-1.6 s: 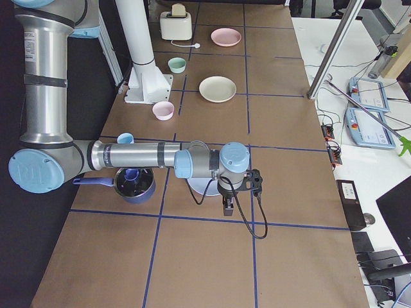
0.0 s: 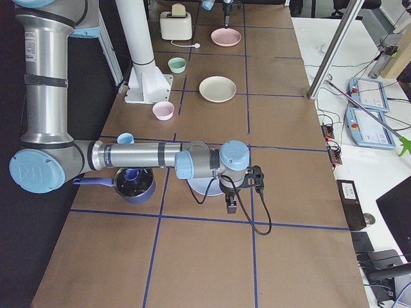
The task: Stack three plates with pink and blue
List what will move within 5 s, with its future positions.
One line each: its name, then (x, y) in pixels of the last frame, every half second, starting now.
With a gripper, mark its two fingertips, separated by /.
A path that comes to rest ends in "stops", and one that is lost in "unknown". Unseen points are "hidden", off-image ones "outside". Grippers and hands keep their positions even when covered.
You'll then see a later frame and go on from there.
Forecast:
pink plate: (226, 37) (228, 39) (228, 46) (223, 62) (218, 78) (216, 87) stops
blue plate: (210, 174) (210, 174) (210, 174) (210, 174) (210, 174) (210, 174) (210, 174) (210, 174) (210, 174) (213, 150) (216, 120)
left gripper (near arm): (232, 213)/(232, 209) (231, 213)/(231, 209) (230, 214)/(230, 210) (229, 215)/(229, 211) (228, 217)/(228, 212) (227, 215)/(227, 210) (224, 210)/(224, 205) (220, 208)/(220, 203) (215, 206)/(215, 201) (215, 177)/(215, 173) (216, 142)/(216, 138)
right gripper (far arm): (227, 28)/(227, 26) (229, 31)/(229, 29) (229, 37)/(229, 35) (224, 51)/(225, 49) (220, 65)/(220, 62) (221, 65)/(221, 63) (227, 52)/(227, 49) (229, 49)/(229, 47) (230, 47)/(230, 44) (231, 45)/(231, 42) (232, 43)/(232, 40)

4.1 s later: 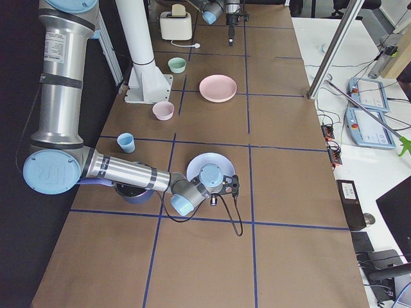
blue plate: (210, 174) (213, 144) (217, 114) (220, 85) stops
left gripper (near arm): (214, 205)/(214, 200) (215, 170)/(215, 166) (216, 136)/(216, 132) (217, 101)/(217, 98) (222, 112)/(222, 110) (227, 132)/(228, 128) (230, 158)/(230, 155) (232, 185)/(232, 181) (234, 209)/(233, 205) (230, 212)/(229, 207) (228, 213)/(227, 208)
right gripper (far arm): (231, 46)/(231, 44) (232, 44)/(232, 42) (233, 42)/(233, 40) (234, 41)/(234, 38) (237, 39)/(237, 37) (240, 38)/(240, 35) outside outside outside outside outside

